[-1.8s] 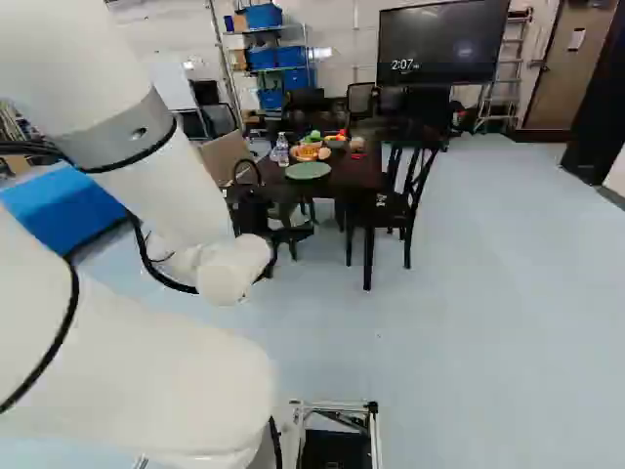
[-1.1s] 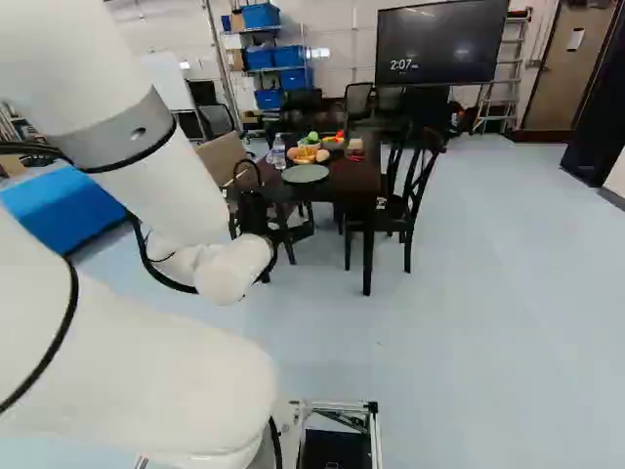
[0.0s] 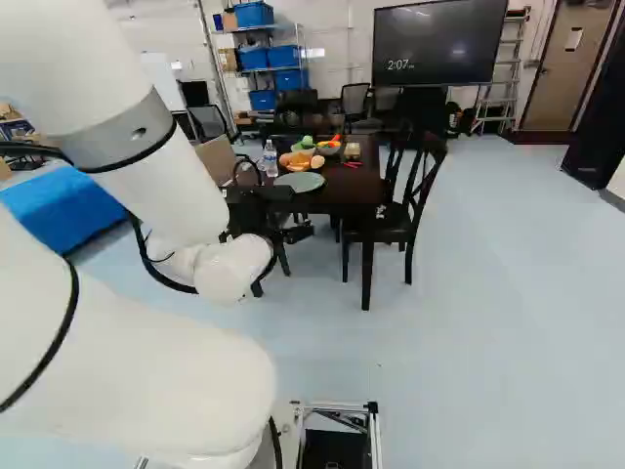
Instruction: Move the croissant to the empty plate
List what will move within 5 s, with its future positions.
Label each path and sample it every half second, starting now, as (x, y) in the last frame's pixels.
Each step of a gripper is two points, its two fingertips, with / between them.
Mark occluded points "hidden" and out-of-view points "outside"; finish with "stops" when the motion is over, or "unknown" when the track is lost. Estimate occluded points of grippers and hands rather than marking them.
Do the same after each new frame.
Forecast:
golden-brown croissant: (296, 158) (294, 161) (292, 165) (289, 168) (289, 172) (296, 175) (295, 179) (294, 183) (293, 187) (292, 191) (291, 194)

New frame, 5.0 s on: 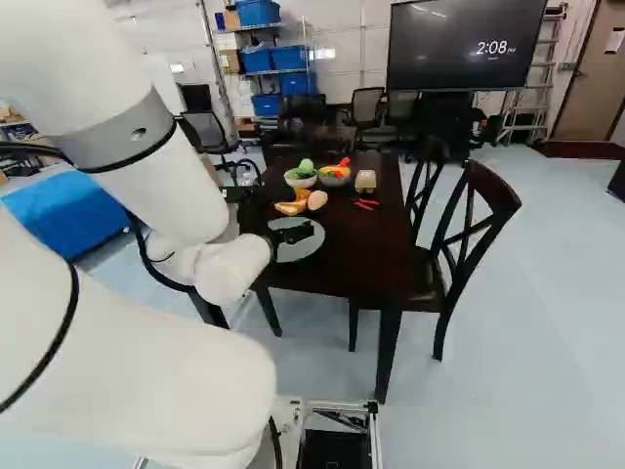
black two-finger gripper: (312, 227)/(257, 229) (312, 227)/(257, 229) (315, 213)/(260, 216) (317, 197)/(264, 200) (318, 185)/(267, 189) (319, 180)/(269, 184) (320, 176)/(270, 180) (320, 170)/(272, 176) stops

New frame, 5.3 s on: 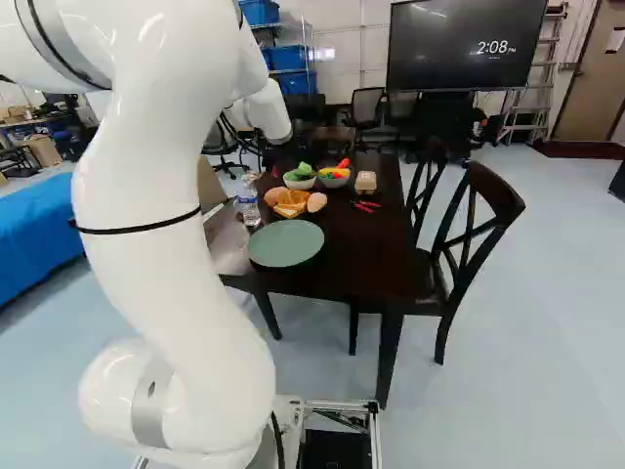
black two-finger gripper: (321, 171)/(275, 177) (321, 176)/(276, 183) (321, 177)/(277, 184) (321, 178)/(277, 182) (320, 180)/(276, 181) (315, 185)/(279, 178) (310, 191)/(283, 179) (305, 195)/(287, 181) (300, 200)/(291, 183) (293, 201)/(294, 180) (287, 201)/(298, 176)

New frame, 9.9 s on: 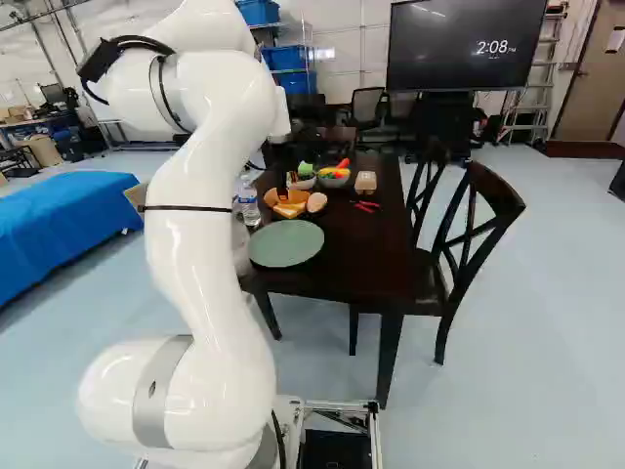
golden-brown croissant: (290, 197) (290, 197) (290, 197) (290, 197) (290, 197) (290, 197) (290, 197) (290, 196) (291, 188) (290, 180) (292, 177)
black two-finger gripper: (283, 201)/(295, 182) (284, 202)/(294, 185) (285, 202)/(293, 186) (286, 201)/(293, 188) (286, 200)/(292, 190) (286, 199)/(292, 191) (286, 199)/(292, 191) (286, 198)/(292, 190) (286, 190)/(293, 181) (284, 181)/(291, 172) (285, 179)/(293, 169)

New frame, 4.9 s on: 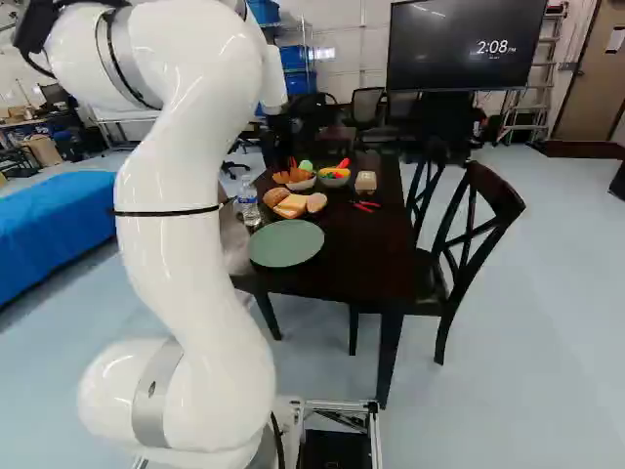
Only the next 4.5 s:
golden-brown croissant: (292, 176) (293, 181) (294, 186) (295, 192) (295, 200) (296, 207) (296, 216) (297, 228) (297, 237) (297, 237)
black two-finger gripper: (285, 178)/(293, 168) (286, 183)/(294, 173) (287, 188)/(295, 177) (287, 193)/(296, 182) (288, 201)/(296, 190) (288, 208)/(297, 198) (288, 217)/(297, 206) (288, 229)/(298, 218) (283, 230)/(302, 208) (283, 230)/(302, 208)

